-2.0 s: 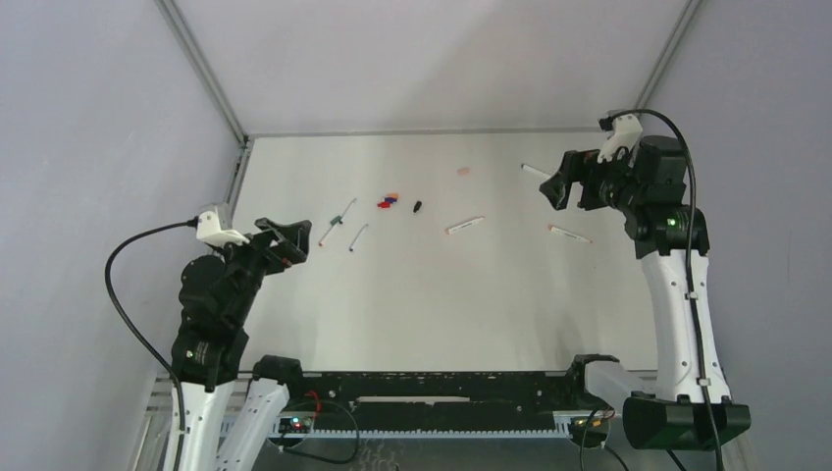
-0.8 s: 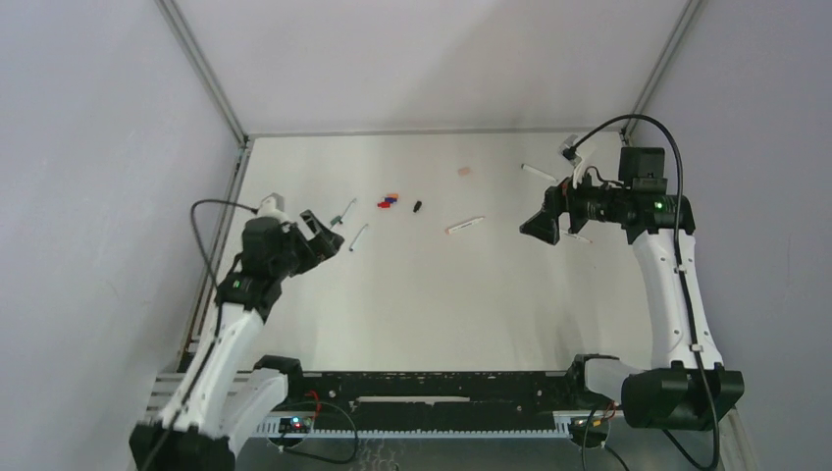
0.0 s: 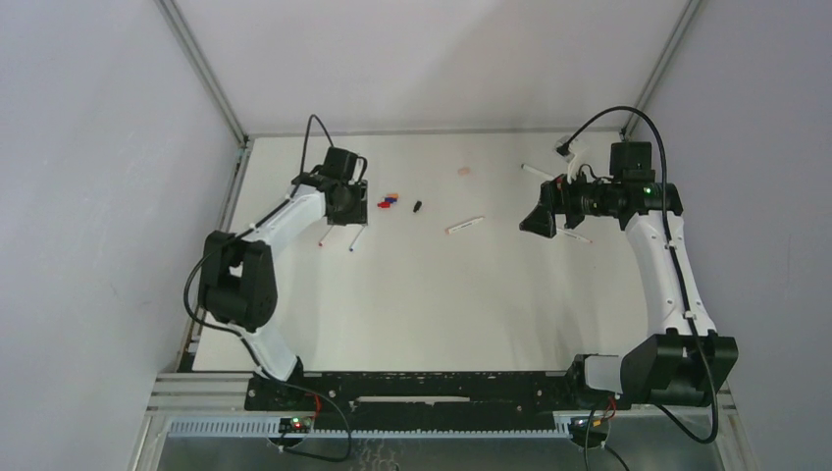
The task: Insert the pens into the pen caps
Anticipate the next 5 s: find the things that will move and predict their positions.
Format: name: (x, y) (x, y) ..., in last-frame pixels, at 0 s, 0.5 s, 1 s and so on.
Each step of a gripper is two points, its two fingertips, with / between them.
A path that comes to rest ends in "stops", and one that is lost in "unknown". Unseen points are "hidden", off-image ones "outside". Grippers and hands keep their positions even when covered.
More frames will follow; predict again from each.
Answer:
white pen with blue tip: (359, 237) (359, 237) (360, 239) (360, 240) (363, 243) (388, 210) (415, 176) (425, 177) (435, 181) (438, 199) (439, 204)
robot's left gripper: (347, 222)/(364, 222) (358, 231)/(368, 231) (360, 236)/(367, 237) (362, 239)/(366, 239) (366, 241)/(366, 241) (405, 203)/(405, 203) (416, 174)/(416, 174) (430, 179)/(430, 179) (436, 182)/(436, 182) (425, 179)/(427, 186) (435, 191)/(435, 197)
robot's right gripper: (521, 224)/(542, 209) (520, 220)/(541, 210) (518, 220)/(539, 210) (517, 221)/(538, 210) (513, 228)/(533, 215) (475, 243)/(482, 210) (442, 213)/(452, 193) (433, 203)/(440, 188) (435, 193)/(435, 193) (439, 208)/(439, 208) (441, 214)/(441, 214)

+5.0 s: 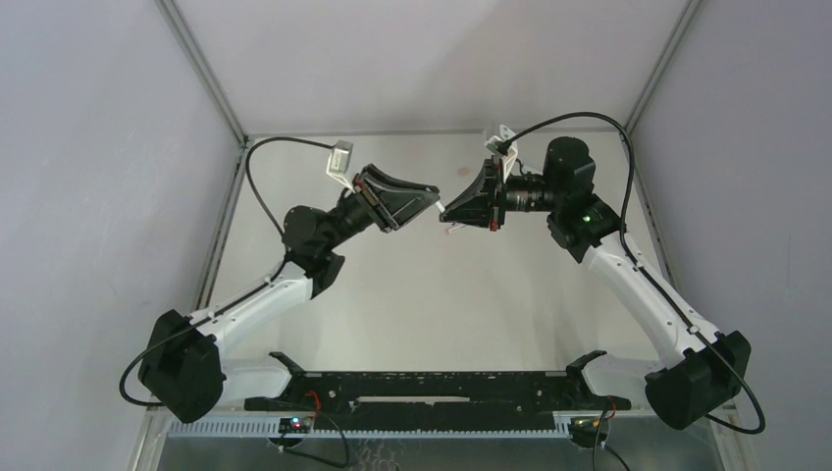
white pen with blue tip: (439, 204) (441, 201) (442, 194) (446, 189) (460, 190) (482, 196) (487, 196) stops
blue pen cap: hidden hidden hidden hidden hidden (391, 200) (391, 200) (391, 201) (391, 209) (395, 231) (395, 234)
orange pen cap: hidden hidden hidden hidden hidden (393, 195) (393, 195) (393, 196) (395, 205) (400, 226) (400, 228)
robot's left gripper: (436, 191)/(436, 195) (438, 187)/(438, 187) (432, 173)/(432, 173) (431, 173)/(431, 174) (382, 173)/(393, 172) (374, 199)/(391, 193) (379, 180)/(387, 177) (384, 191)/(389, 188) (390, 204)/(394, 202) (393, 229)/(399, 227) (388, 236)/(399, 233)
robot's right gripper: (441, 214)/(441, 214) (440, 219)/(441, 206) (431, 204)/(432, 197) (427, 201)/(427, 199) (462, 200)/(462, 198) (479, 210)/(480, 209) (485, 207)/(486, 206) stops

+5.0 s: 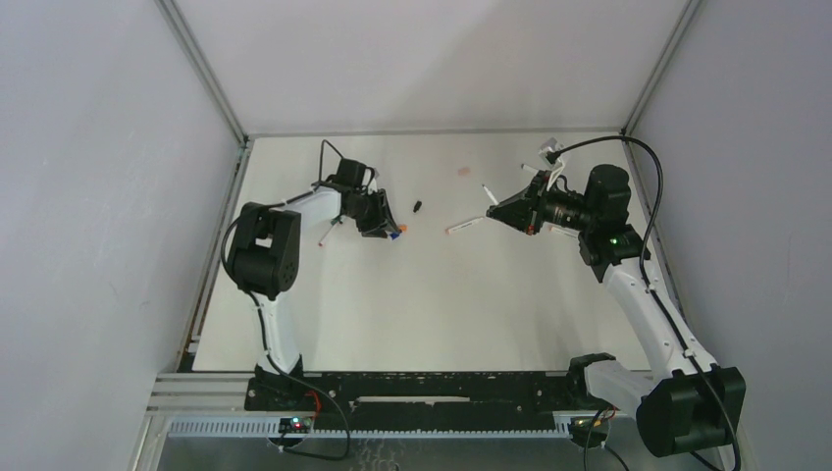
white pen with blue tip: (493, 198) (493, 198) (493, 198) (493, 198) (493, 198) (493, 202) (491, 234) (478, 273) (469, 296) (463, 296) (459, 297)
blue pen cap: (395, 234) (397, 234) (398, 235) (399, 235) hidden (405, 238) (417, 263) (430, 292) (434, 309) (438, 310) (442, 309)
robot's left gripper: (388, 236)/(399, 233) (390, 236)/(399, 235) (392, 236)/(401, 239) (393, 232)/(401, 236) (399, 233)/(406, 236) (404, 239)/(404, 239) (415, 265)/(415, 265) (427, 305)/(427, 305) (430, 314)/(430, 314) (435, 317)/(435, 317) (438, 313)/(438, 313)
robot's right gripper: (489, 210)/(490, 209) (489, 210)/(490, 209) (489, 210)/(490, 209) (489, 211)/(490, 209) (490, 210)/(491, 209) (490, 212)/(491, 210) (490, 239)/(491, 236) (480, 275)/(479, 272) (473, 294)/(472, 292) (466, 290)/(465, 288) (465, 292)/(463, 290)

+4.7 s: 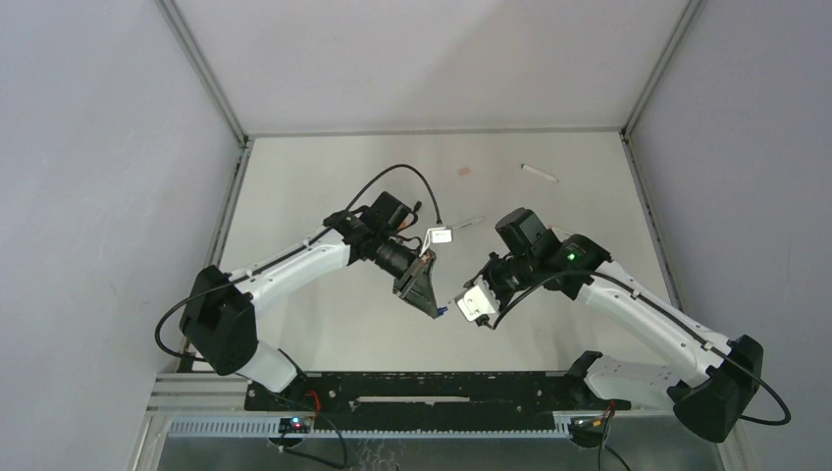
white pen with blue tip: (459, 297) (459, 298) (459, 298) (457, 302) (454, 306) (452, 307) (451, 306) (456, 290) (469, 252) (475, 222) (474, 211)
blue pen cap: (441, 310) (443, 308) (443, 308) (444, 310) (444, 313) (441, 313) (439, 310) (445, 292) (457, 247) (462, 211) (462, 198)
robot's left gripper: (437, 315)/(437, 315) (438, 313)/(438, 313) (439, 312)/(439, 312) (440, 314)/(440, 314) (441, 315)/(441, 315) (441, 315)/(442, 316) (442, 296)/(446, 301) (431, 250)/(438, 261) (401, 175)/(416, 209) (424, 170)/(427, 201) (451, 186)/(451, 206)
robot's right gripper: (465, 291)/(463, 289) (465, 293)/(463, 290) (465, 294)/(463, 292) (462, 297)/(461, 295) (462, 302)/(460, 299) (462, 306)/(461, 303) (460, 300)/(459, 297) (462, 299)/(461, 297) (475, 266)/(475, 264) (476, 236)/(476, 234) (473, 228)/(473, 226)

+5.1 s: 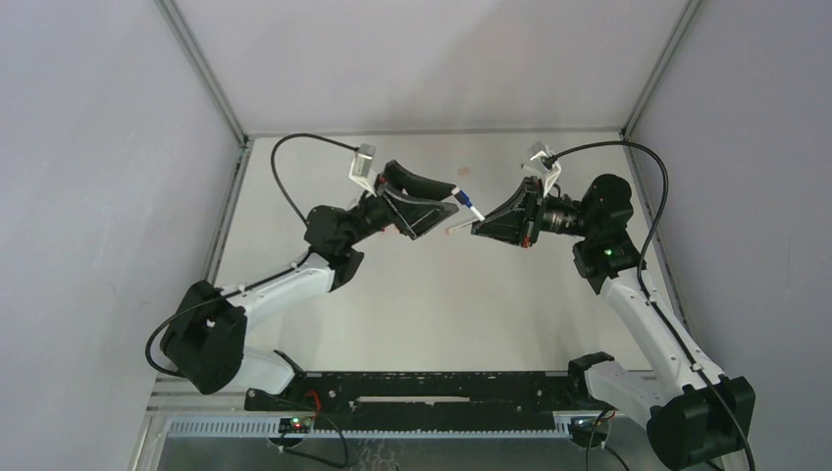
white pen with blue tip: (473, 210) (472, 208) (472, 209) (472, 210) (466, 204) (460, 196) (460, 187) (458, 192) (457, 198) stops
blue pen cap: (462, 196) (460, 196) (461, 196) (462, 198) (455, 192) (450, 184) (448, 173) (447, 179) (446, 186) stops
robot's left gripper: (455, 189)/(455, 207) (459, 192)/(458, 205) (460, 193)/(459, 203) (461, 195)/(461, 195) (459, 194)/(459, 194) (453, 184)/(453, 184) (455, 171)/(455, 171) (448, 190)/(450, 194) (437, 211)/(443, 223) (447, 206)/(450, 215) (460, 207)/(461, 212)
robot's right gripper: (472, 228)/(472, 226) (471, 228)/(471, 227) (470, 229)/(470, 228) (470, 229)/(470, 228) (463, 225)/(463, 224) (454, 214)/(453, 213) (453, 200)/(453, 198) (453, 217)/(453, 215) (454, 214)/(454, 213) (454, 218)/(454, 217) (451, 221)/(451, 219)

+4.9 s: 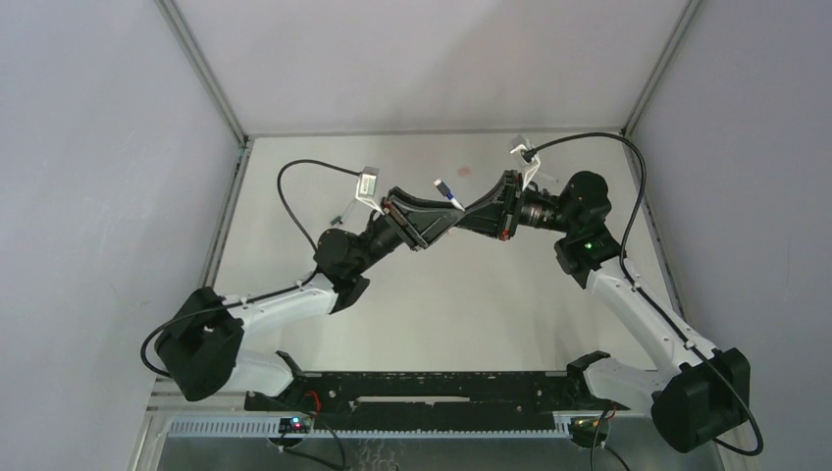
white pen with blue tip: (454, 202) (454, 200) (454, 200) (422, 219) (325, 260) (286, 255) (281, 252) stops
blue pen cap: (443, 189) (443, 190) (445, 190) (410, 201) (320, 243) hidden (279, 237) stops
robot's left gripper: (460, 207)/(461, 213) (458, 203)/(459, 209) (460, 205)/(460, 205) (423, 213)/(423, 213) (323, 254)/(323, 254) (285, 248)/(285, 248) (274, 248)/(282, 246) (264, 218)/(279, 212) (274, 199)/(299, 187) (319, 222)/(337, 222) (324, 227)/(335, 228)
robot's right gripper: (451, 221)/(452, 219) (451, 221)/(451, 220) (451, 221)/(451, 220) (466, 238)/(472, 220) (498, 243)/(509, 228) (511, 245)/(524, 230) (517, 241)/(529, 228) (516, 243)/(528, 229) (527, 243)/(540, 229) stops

